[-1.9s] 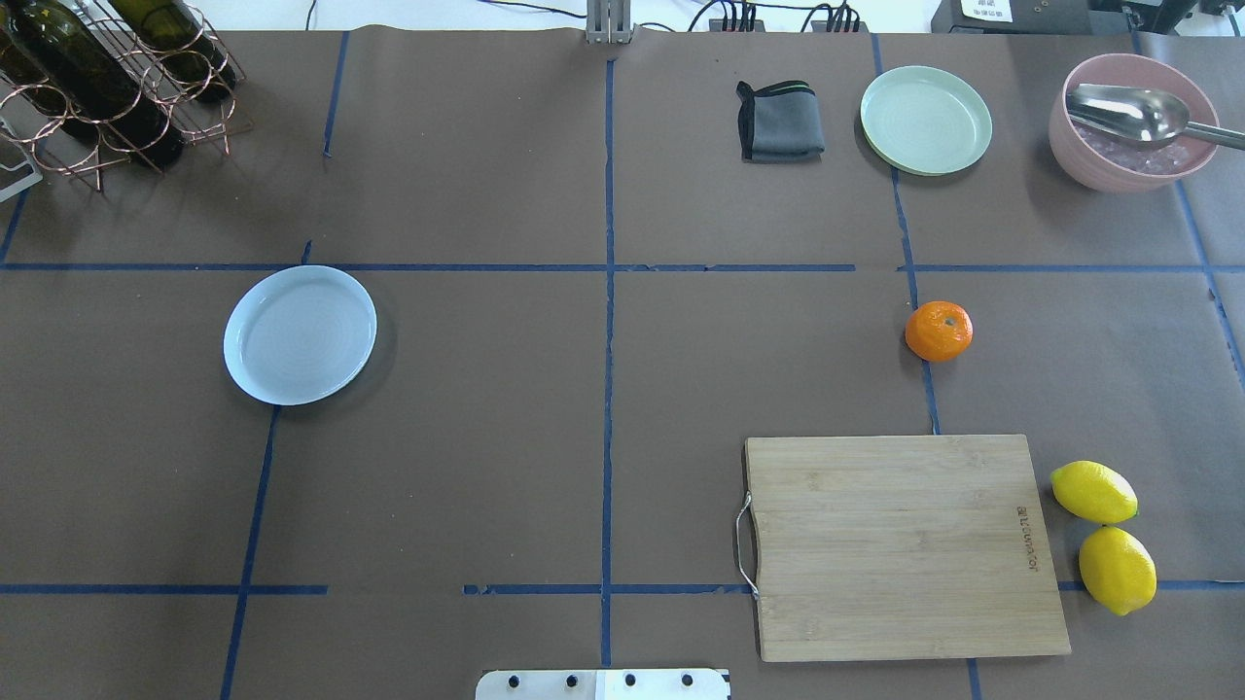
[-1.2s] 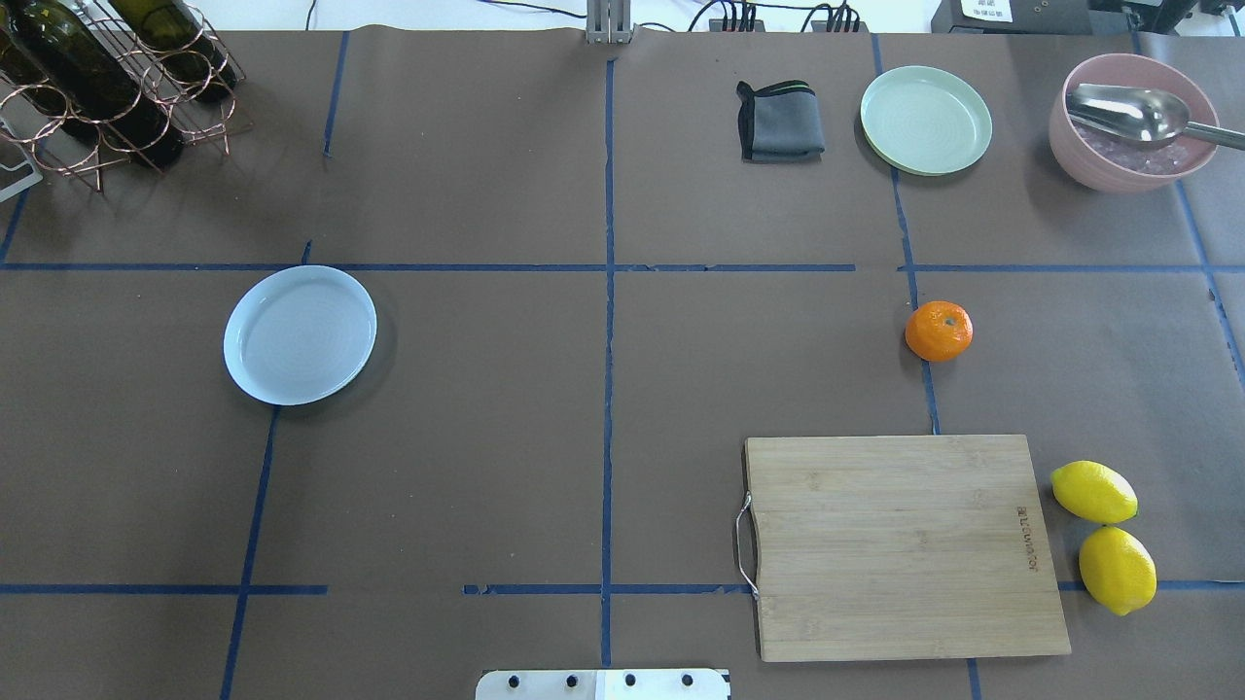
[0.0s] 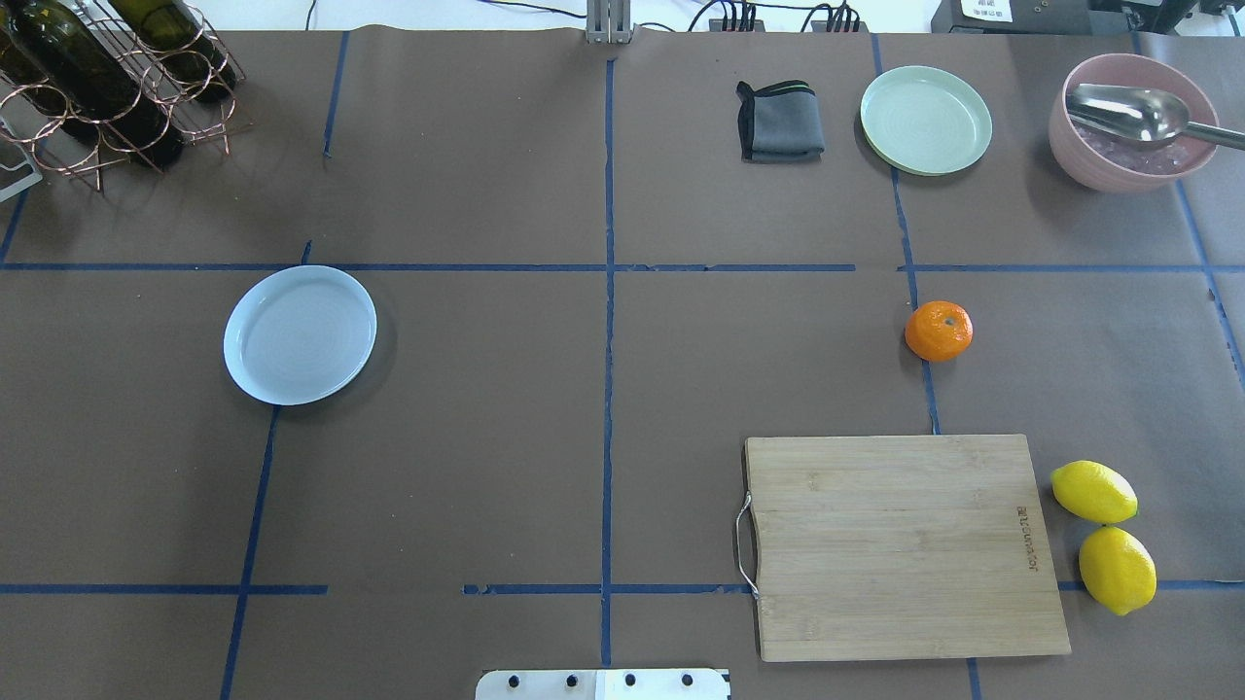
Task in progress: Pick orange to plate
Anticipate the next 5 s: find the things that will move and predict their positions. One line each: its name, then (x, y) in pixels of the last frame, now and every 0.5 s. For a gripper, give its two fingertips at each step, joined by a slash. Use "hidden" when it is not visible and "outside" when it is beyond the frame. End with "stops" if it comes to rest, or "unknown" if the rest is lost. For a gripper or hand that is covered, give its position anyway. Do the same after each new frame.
light blue plate: (300, 334) (300, 334) (300, 334) (300, 334) (300, 334) (314, 332) (370, 320) (479, 315) (587, 310) (607, 311) (608, 313)
robot's left gripper: outside outside (54, 281)/(122, 288) (174, 326)/(237, 322) (219, 334)/(260, 329) (241, 334)/(245, 333) (297, 303)/(299, 303) (460, 276)/(462, 276) (534, 310)/(536, 310) (523, 320)/(540, 316) (394, 283)/(466, 286)

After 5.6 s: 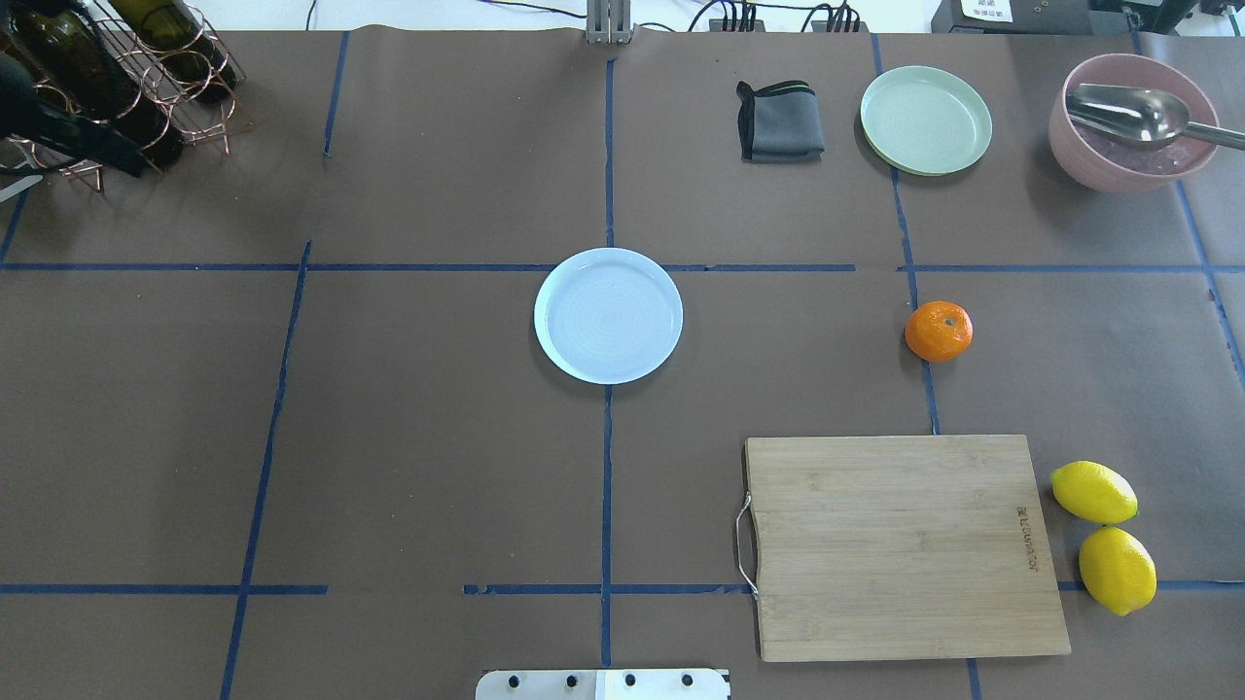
orange: (938, 331) (938, 331) (938, 331) (938, 331) (938, 331) (938, 331) (938, 331) (939, 331) (893, 318) (706, 286) (615, 299)
robot's left gripper: (57, 141)/(138, 171) outside outside outside outside stops
robot's right gripper: outside outside (1204, 210)/outside (1011, 237)/(1080, 215) (928, 286)/(995, 265) (910, 314)/(974, 292) (906, 330)/(970, 307) (905, 341)/(965, 318) (866, 328)/(916, 311) (674, 289)/(729, 280) (590, 301)/(645, 295)

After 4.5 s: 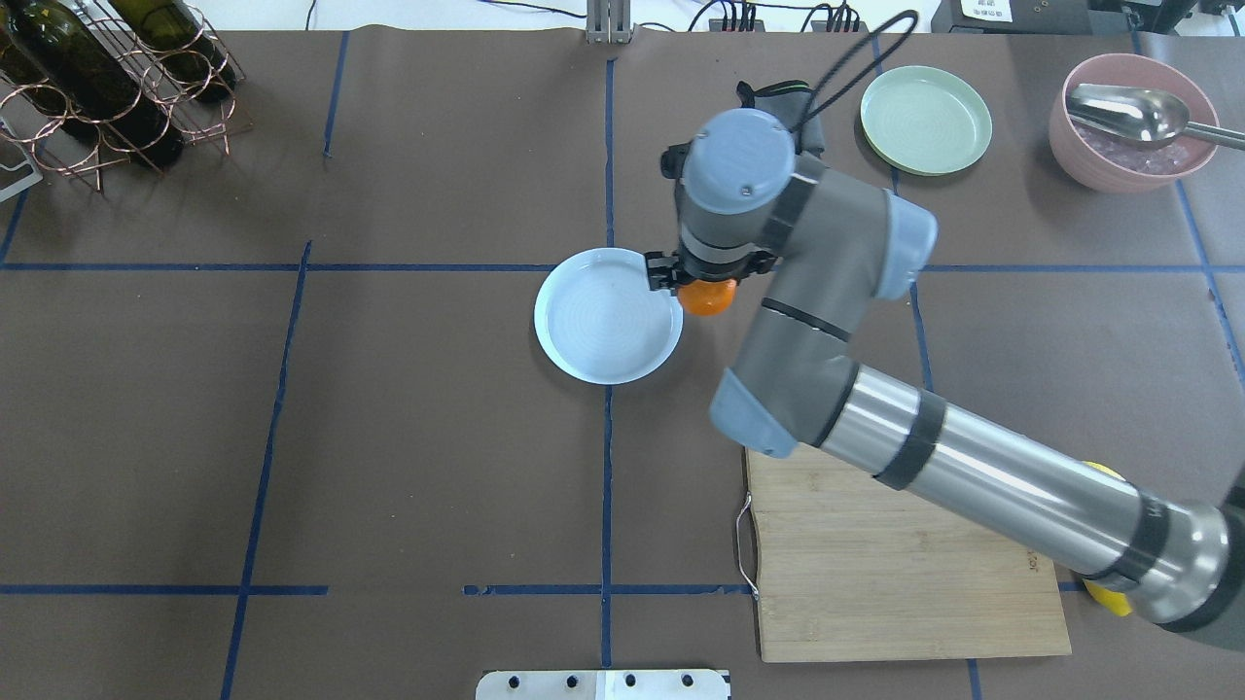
orange: (706, 286) (615, 299) (609, 317) stops
robot's right gripper: (674, 289)/(729, 280) (590, 301)/(645, 295) (584, 318)/(639, 314) (570, 304)/(639, 299) (664, 209)/(741, 196) (976, 147)/(1050, 110) outside outside outside outside outside

